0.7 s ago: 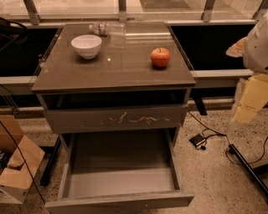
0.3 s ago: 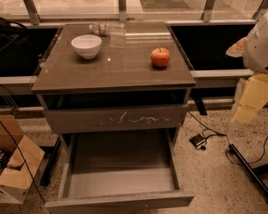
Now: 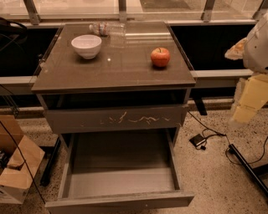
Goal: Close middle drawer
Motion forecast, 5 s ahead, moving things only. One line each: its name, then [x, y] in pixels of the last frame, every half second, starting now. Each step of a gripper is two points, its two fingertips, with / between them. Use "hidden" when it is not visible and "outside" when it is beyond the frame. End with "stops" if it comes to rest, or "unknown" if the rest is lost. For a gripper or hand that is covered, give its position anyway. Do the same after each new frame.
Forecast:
gray wooden drawer: [120, 169] [120, 169] [120, 169] [120, 169] [120, 169] [120, 169] [120, 169] [120, 169] [120, 166] [120, 162] [120, 153]
robot gripper: [226, 56]/[236, 124] [208, 88]/[215, 118] [195, 121]/[200, 133] [188, 146]/[191, 152] [186, 152]/[189, 157] [182, 179]/[184, 184] [175, 197]/[178, 202] [168, 206]/[171, 211] [162, 208]/[165, 212] [156, 204]/[159, 208] [151, 189]/[154, 193]

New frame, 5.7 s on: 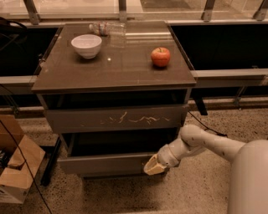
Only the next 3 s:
gray wooden drawer: [119, 140] [119, 137] [119, 137] [119, 134] [119, 132] [119, 130] [119, 129]
robot gripper: [144, 170]/[148, 173] [144, 167]/[148, 171] [144, 158]/[147, 162] [147, 154]/[150, 158] [148, 150]/[151, 159] [149, 147]/[151, 164] [149, 144]/[151, 168]

